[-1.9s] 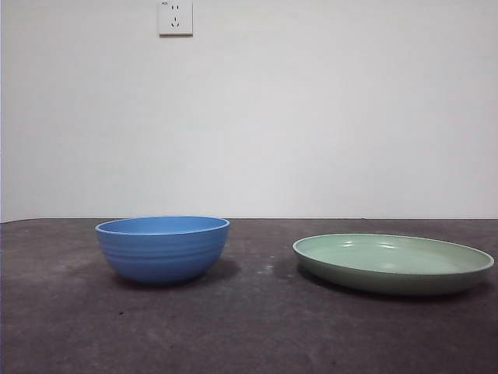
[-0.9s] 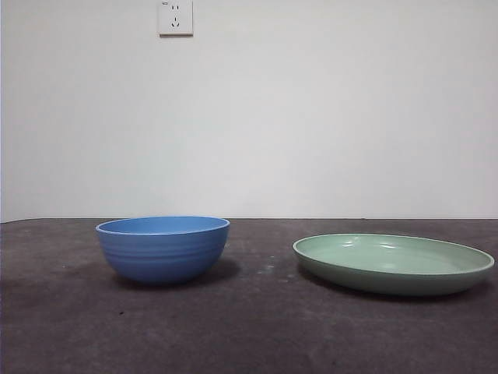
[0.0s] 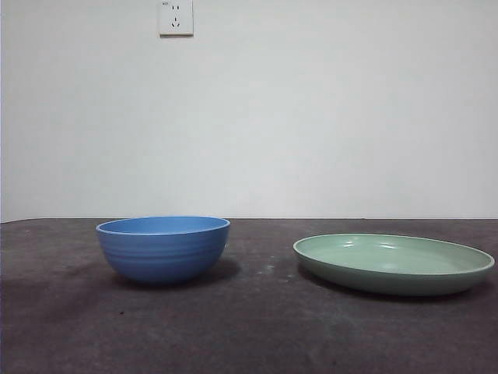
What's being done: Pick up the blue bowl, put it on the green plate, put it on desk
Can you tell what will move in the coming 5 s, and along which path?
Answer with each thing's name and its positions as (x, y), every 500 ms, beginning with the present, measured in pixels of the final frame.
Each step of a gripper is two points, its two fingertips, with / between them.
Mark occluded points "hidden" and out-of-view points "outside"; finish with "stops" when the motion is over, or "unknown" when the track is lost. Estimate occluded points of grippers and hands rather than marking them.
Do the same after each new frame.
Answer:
blue bowl: (163, 249) (163, 249) (163, 249) (163, 249) (163, 249) (163, 249) (163, 249) (168, 236) (242, 159) (322, 144) (371, 198)
left gripper: outside outside (21, 72)/(72, 30) (65, 120)/(117, 97) (89, 199)/(139, 189) (96, 235)/(140, 229) (111, 238)/(125, 238) (119, 223)/(126, 223) (188, 154)/(195, 152) (265, 145)/(271, 142) (313, 194)/(319, 192)

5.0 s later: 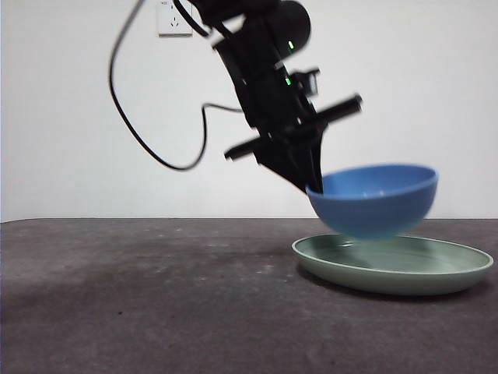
blue bowl: (373, 201) (381, 237) (385, 243) stops
left gripper: (314, 196)/(321, 194) (321, 231)/(328, 229) (312, 233)/(342, 225) (306, 162)/(341, 150) (257, 34)/(295, 22) (179, 9)/(213, 0) (107, 30)/(133, 0) (85, 25)/(105, 0) stops
right gripper: outside outside outside outside outside outside outside outside outside (484, 139)/(496, 150) (465, 215)/(496, 226)

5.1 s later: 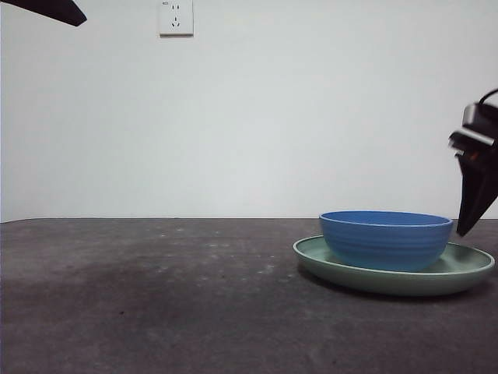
blue bowl: (386, 244) (382, 242) (367, 186) (284, 146) (230, 206) (230, 239) (229, 243) stops
green plate: (393, 264) (390, 263) (375, 206) (287, 169) (233, 230) (233, 261) stops
right gripper: (460, 235)/(496, 246) (458, 261)/(479, 261) (442, 200)/(459, 199) (359, 168)/(373, 167) (309, 224)/(320, 225) (309, 255)/(320, 258) (315, 193)/(340, 207) (365, 46)/(390, 68) (425, 0)/(448, 17) (440, 0)/(463, 6) (440, 0)/(463, 6)

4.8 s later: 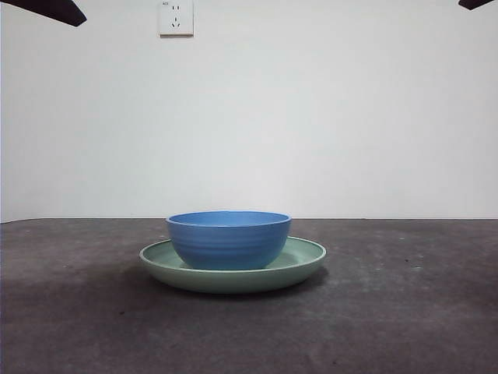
left gripper: (82, 23)/(103, 0) (88, 3)/(93, 0) (88, 2)/(93, 0) outside outside outside outside outside outside outside outside

